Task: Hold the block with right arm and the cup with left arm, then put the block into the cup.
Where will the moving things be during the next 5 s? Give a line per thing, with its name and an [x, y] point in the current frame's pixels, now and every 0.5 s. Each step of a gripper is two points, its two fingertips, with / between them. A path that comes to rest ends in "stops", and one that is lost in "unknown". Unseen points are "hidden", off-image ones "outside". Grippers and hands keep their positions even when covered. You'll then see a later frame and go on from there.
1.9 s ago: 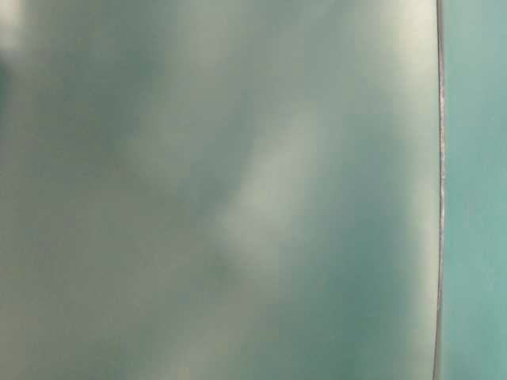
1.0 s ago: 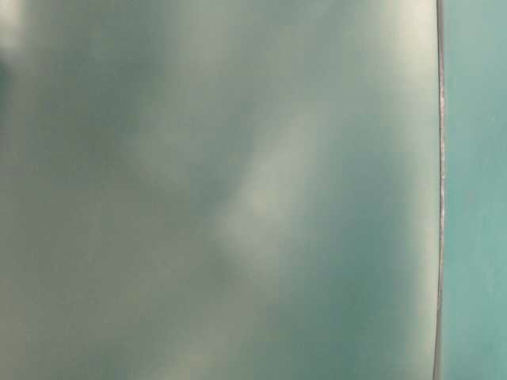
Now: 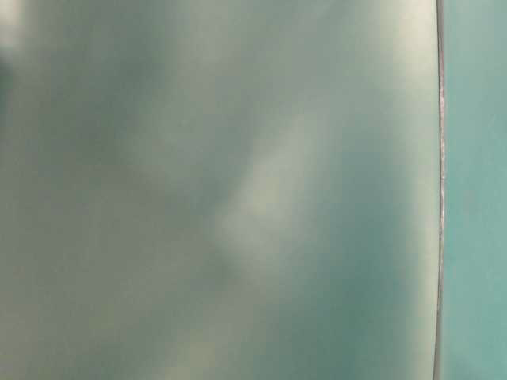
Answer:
yellow cup: hidden hidden hidden hidden hidden hidden [505, 378] [505, 346] [505, 313] [505, 301] [504, 294]
right gripper: outside outside outside outside outside outside outside outside [505, 317]/[505, 356] [505, 310]/[505, 348] [505, 304]/[505, 340]

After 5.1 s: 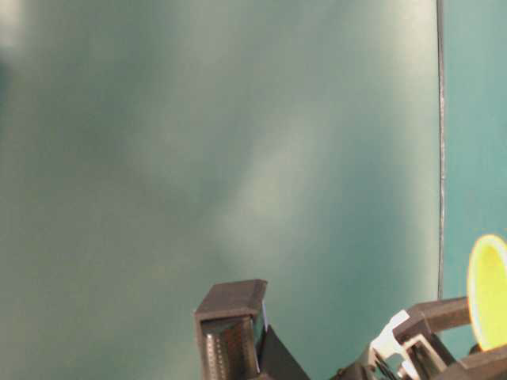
yellow cup: [504, 293] [504, 292] [502, 282] [500, 272] [494, 256] [486, 236] [478, 216] stops
orange block: hidden hidden hidden [383, 226] [380, 227] [375, 229] [370, 231] hidden hidden hidden hidden
left gripper: outside outside outside [398, 235]/[393, 230] [395, 237]/[390, 232] [389, 239]/[384, 234] [383, 242]/[379, 237] [387, 242]/[382, 237] [391, 242]/[386, 237] [402, 230]/[393, 228] [404, 227]/[394, 225]
right gripper: [505, 303]/[505, 339] [505, 302]/[505, 338] [504, 293]/[505, 326] [502, 283]/[505, 314] [495, 269]/[505, 295] [484, 252]/[505, 271] [474, 234]/[505, 247] stops

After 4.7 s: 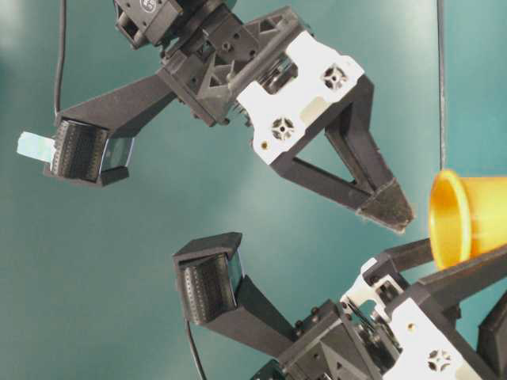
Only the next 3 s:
yellow cup: [479, 218] [480, 219] [482, 221] [485, 224] [488, 227] stops
left gripper: [407, 224]/[396, 222] [401, 230]/[393, 226] [397, 231]/[391, 227] [396, 228]/[390, 224] [394, 225]/[388, 220] [393, 222]/[388, 218] [384, 228]/[380, 224]
right gripper: [475, 237]/[505, 250] [476, 237]/[505, 251] [478, 239]/[505, 253] [481, 243]/[505, 259] [484, 246]/[505, 264] stops

